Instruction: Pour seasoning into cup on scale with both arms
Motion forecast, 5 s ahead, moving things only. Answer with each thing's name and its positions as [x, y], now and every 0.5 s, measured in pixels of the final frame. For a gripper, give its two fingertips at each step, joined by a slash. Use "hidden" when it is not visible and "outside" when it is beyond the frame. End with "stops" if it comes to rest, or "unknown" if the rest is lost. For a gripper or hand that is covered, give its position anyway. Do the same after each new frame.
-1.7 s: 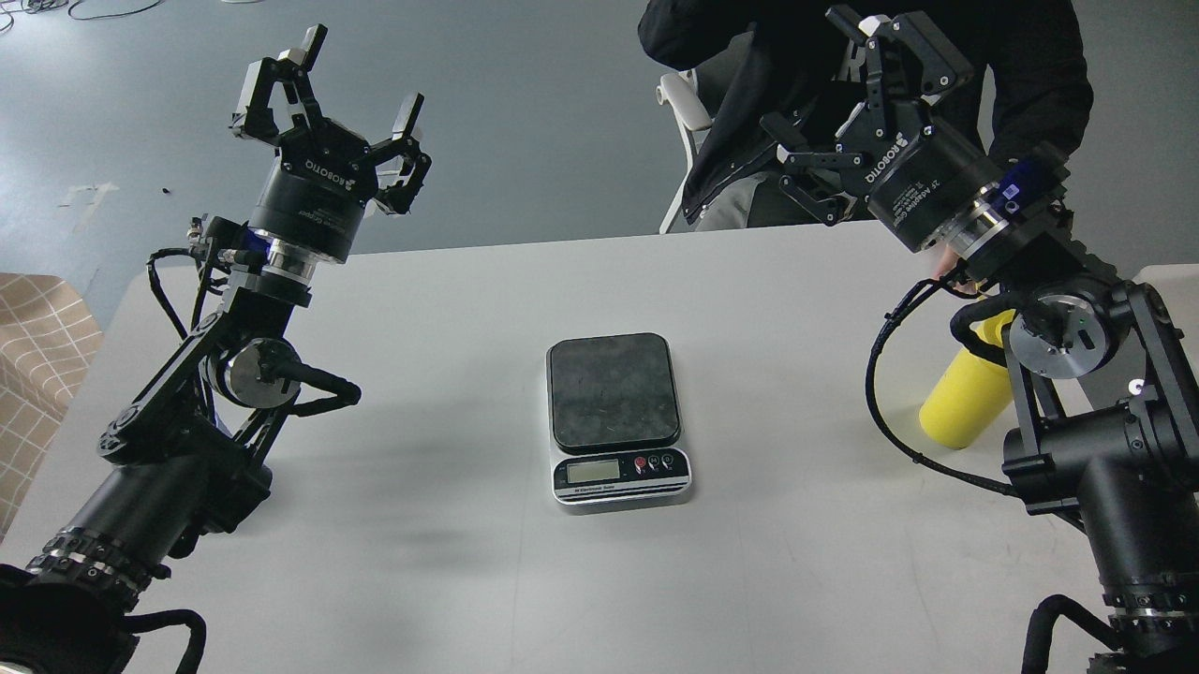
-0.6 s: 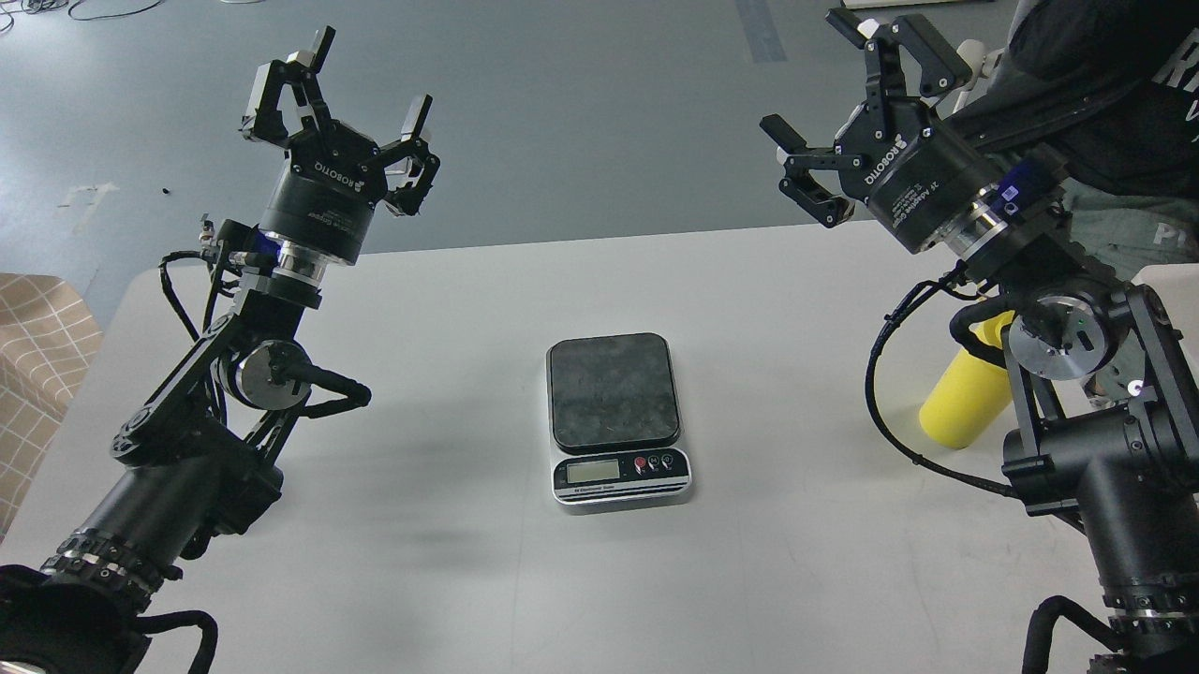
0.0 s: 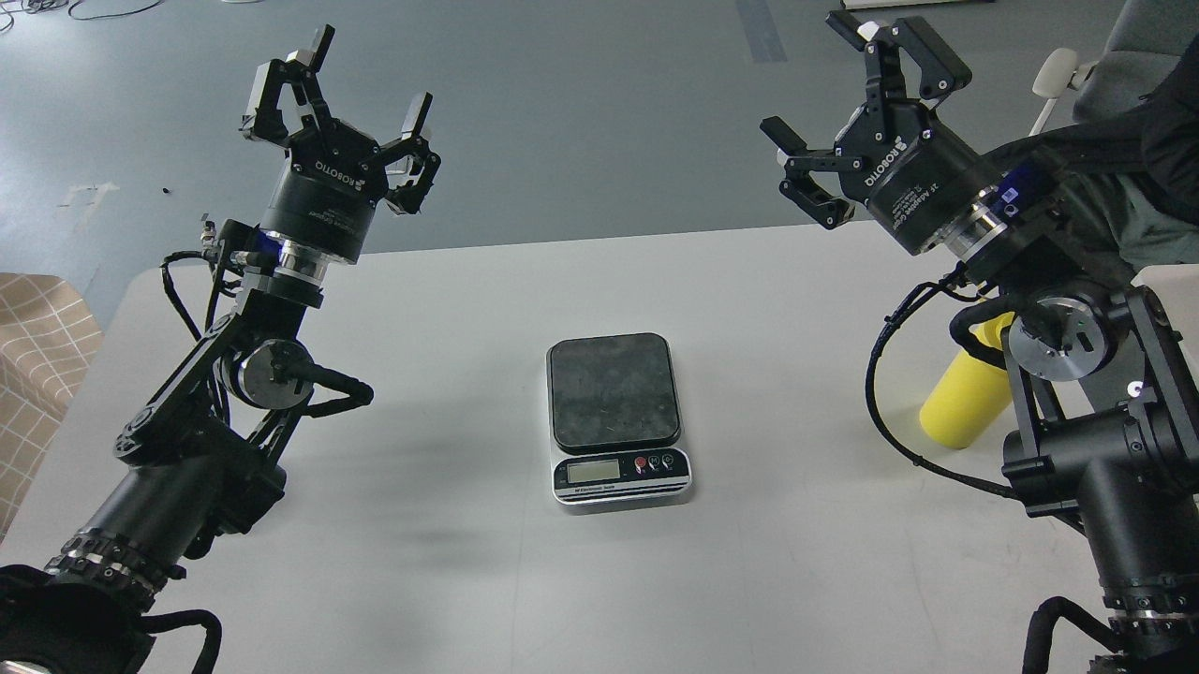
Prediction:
robot's left gripper: [328, 33]/[419, 93] [323, 32]/[416, 91] [325, 33]/[416, 92] [401, 4]/[447, 78] [266, 137]/[217, 146] [77, 289]/outside [135, 367]/[60, 341] [177, 419]/[109, 398] [186, 418]/[121, 401] [177, 416]/[139, 406] [172, 419]/[150, 413]
robot's right gripper: [837, 18]/[772, 116] [837, 26]/[773, 123] [838, 30]/[773, 127] [839, 38]/[775, 133] [850, 51]/[785, 143] [853, 51]/[788, 143] [854, 51]/[789, 143] [854, 57]/[790, 148] [854, 61]/[790, 152] [853, 67]/[790, 157] [853, 74]/[790, 163]

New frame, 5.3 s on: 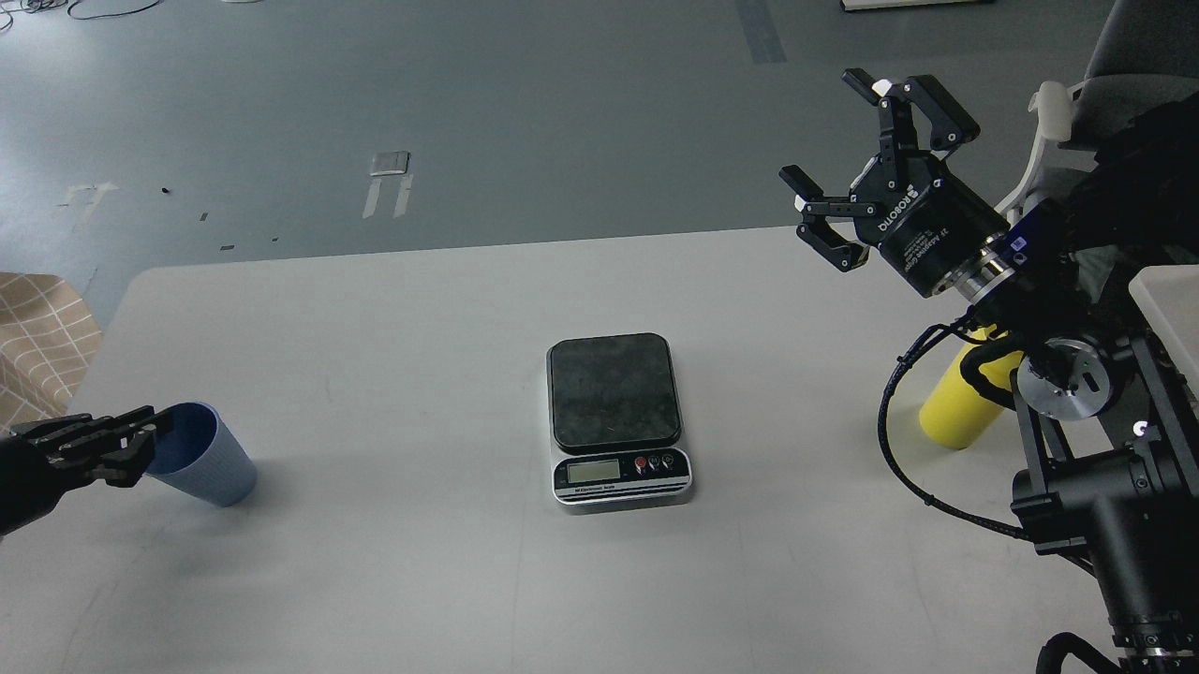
blue ribbed cup: [197, 455] [202, 447] [321, 330] [582, 334] [602, 341] stops
robot's left gripper: [166, 418]/[157, 416] [161, 417]/[161, 417] [278, 302]/[278, 302] [573, 283]/[573, 283] [585, 297]/[585, 297] [587, 301]/[577, 294] [599, 312]/[566, 288] [532, 10]/[508, 59] [432, 24]/[455, 101] [440, 45]/[460, 120] [432, 52]/[452, 126]
robot's right gripper: [853, 75]/[790, 164] [852, 80]/[790, 168] [853, 92]/[792, 179] [863, 95]/[801, 182] [881, 97]/[817, 183] [881, 95]/[817, 181] [884, 95]/[820, 181] [889, 93]/[824, 179] outside outside/[1100, 64] [1132, 225]/[1001, 266]

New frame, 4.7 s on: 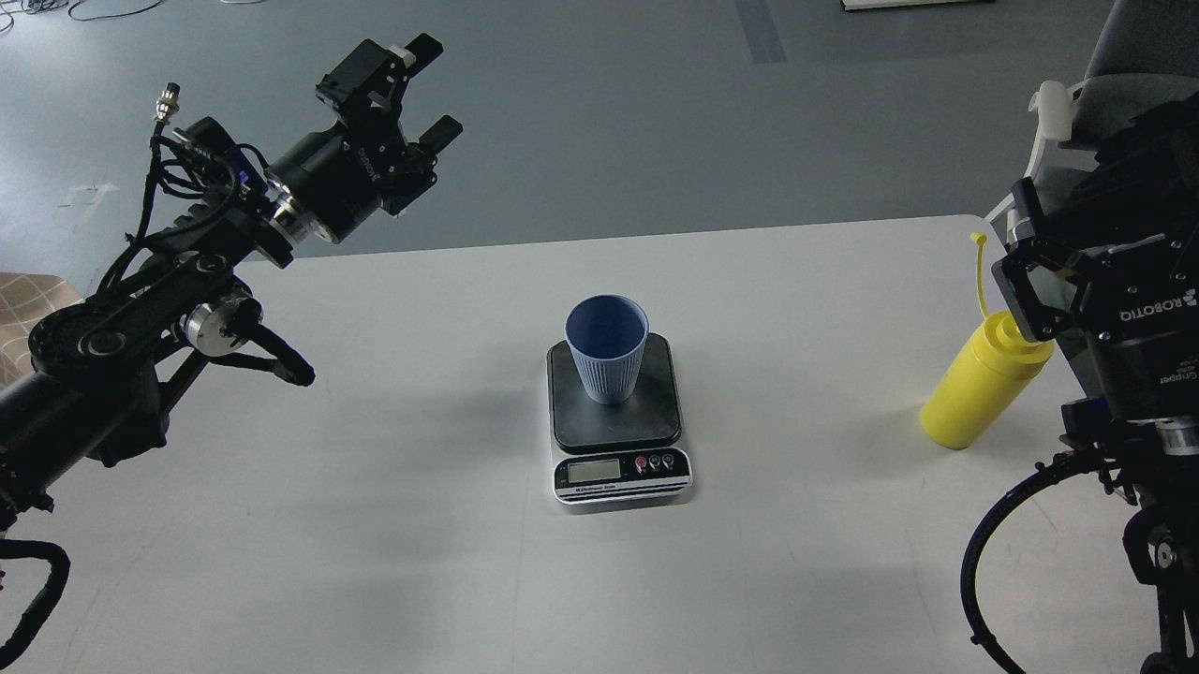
yellow squeeze bottle: [984, 380] [984, 380] [984, 380] [984, 380] [984, 380] [984, 380] [984, 380] [986, 380] [961, 310] [894, 200] [783, 146]
robot's left gripper: [431, 43]/[452, 118] [431, 69]/[451, 141] [434, 72]/[453, 144] [431, 72]/[450, 144] [422, 68]/[442, 140] [408, 63]/[428, 136] [414, 65]/[433, 137] [408, 64]/[427, 136] [404, 61]/[424, 134] [378, 26]/[406, 102] [350, 16]/[384, 94]
robot's right gripper: [1185, 132]/[1036, 178] [1160, 247]/[1029, 280] [1131, 340]/[1021, 356] [1100, 383]/[1000, 395] [1061, 363]/[970, 375] [1038, 356]/[951, 369] [1032, 359]/[946, 373] [975, 352]/[975, 352] [964, 341]/[964, 341] [879, 171]/[879, 171] [737, 109]/[737, 109]

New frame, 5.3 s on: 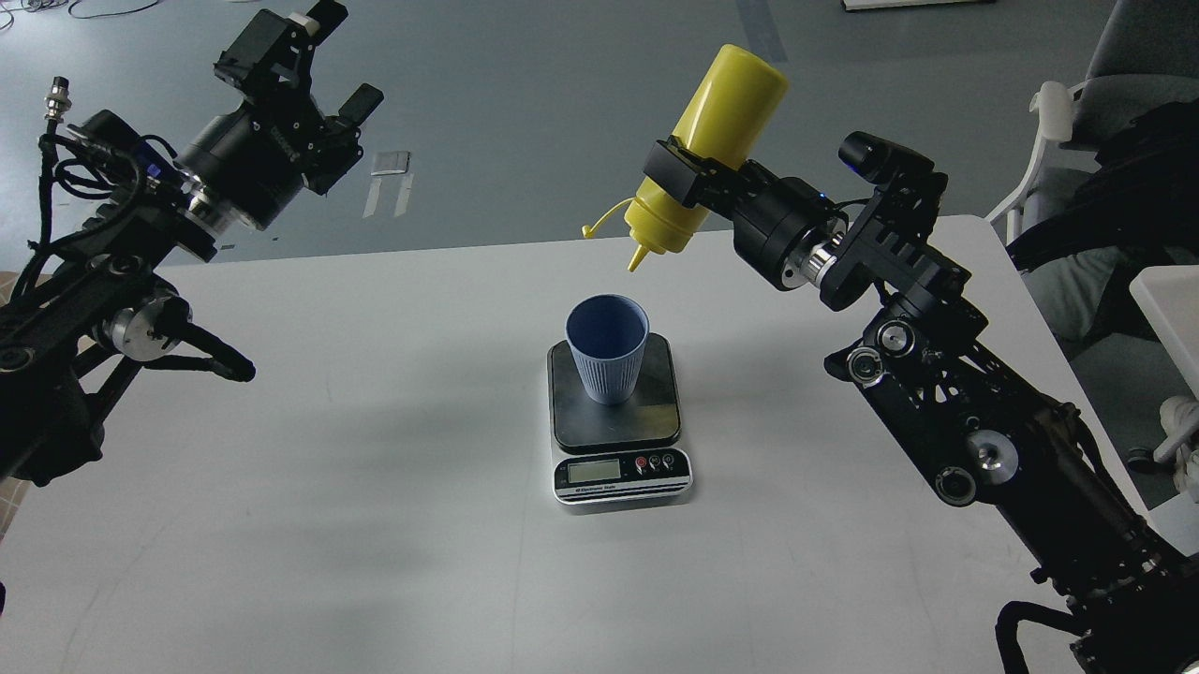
yellow squeeze bottle: [704, 154] [672, 198] [692, 188] [781, 145] [896, 167] [956, 258] [999, 324] [1012, 353] [1013, 373] [1008, 384] [1004, 387]
robot's left gripper: [332, 6]/[369, 85] outside/[343, 79] outside/[334, 73] [306, 3]/[344, 83] [332, 25]/[364, 102] [328, 47]/[354, 121] [323, 61]/[345, 133] [314, 54]/[337, 127] [308, 54]/[331, 127] [302, 50]/[325, 124] [303, 44]/[328, 119]
robot's right gripper: [671, 142]/[671, 142] [634, 192]/[634, 192] [655, 175]/[655, 175] [758, 102]/[758, 102] [868, 166]/[868, 166] [945, 234]/[945, 234] [981, 296]/[981, 296] [994, 330]/[994, 330] [1036, 369]/[952, 378] [1075, 425]/[982, 430] [1152, 458]/[1046, 461]

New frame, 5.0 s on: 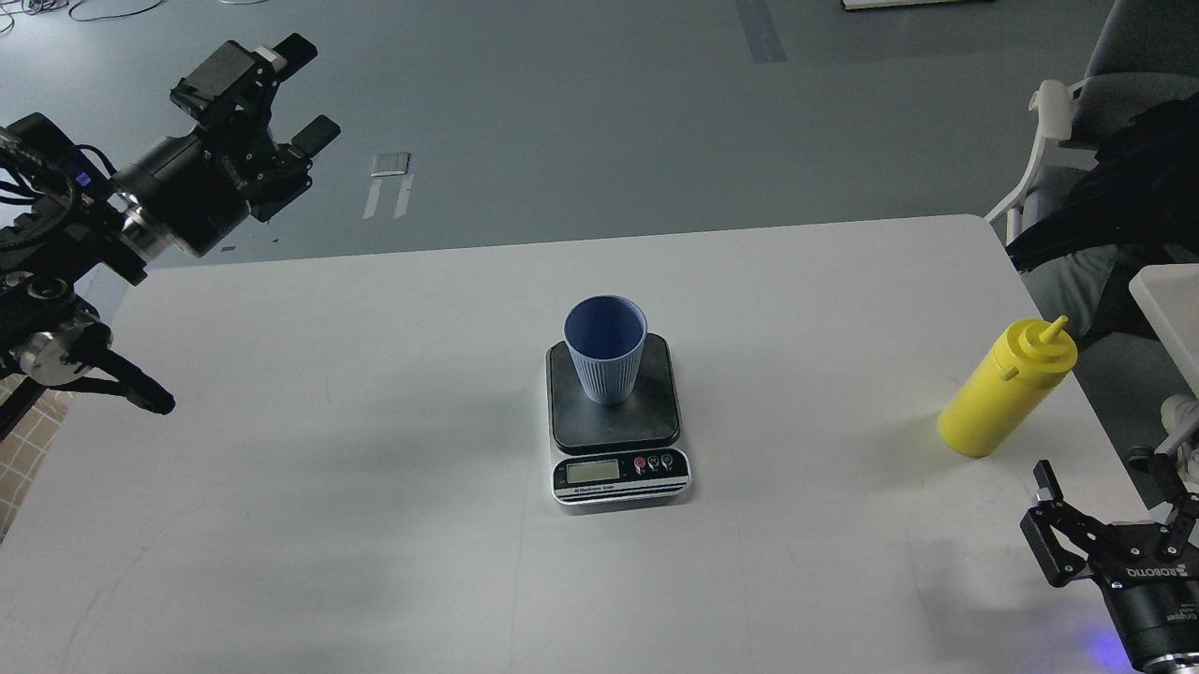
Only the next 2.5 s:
robot's left gripper: [303, 44]/[328, 119] [302, 27]/[331, 104] [309, 7]/[344, 87] outside/[350, 73] [370, 2]/[416, 83] [422, 5]/[484, 82]
robot's right gripper: [1155, 459]/[1049, 462] outside outside outside outside/[679, 53] outside/[684, 42]

